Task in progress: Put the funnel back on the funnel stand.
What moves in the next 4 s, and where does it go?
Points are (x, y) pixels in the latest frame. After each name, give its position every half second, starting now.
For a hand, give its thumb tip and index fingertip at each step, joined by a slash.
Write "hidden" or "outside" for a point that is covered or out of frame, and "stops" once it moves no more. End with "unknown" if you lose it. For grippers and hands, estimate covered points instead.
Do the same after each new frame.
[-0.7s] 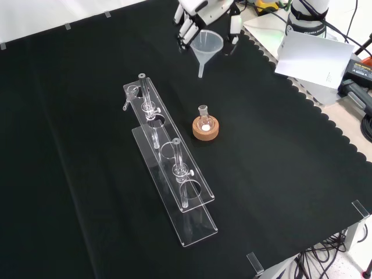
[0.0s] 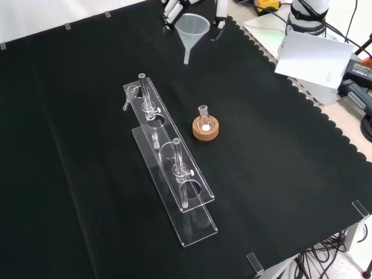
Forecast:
translucent plastic funnel: (191, 33) (170, 42) (148, 51) (136, 60) (139, 69) (140, 75) (139, 82) (139, 86) (139, 86)
white five-fingered robot hand: (213, 40)/(167, 33) (192, 48)/(145, 42) (171, 57)/(123, 52) (160, 65)/(111, 61) (162, 73)/(114, 71) (163, 79)/(115, 79) (166, 76)/(112, 75) (180, 66)/(121, 61) (194, 55)/(135, 47)

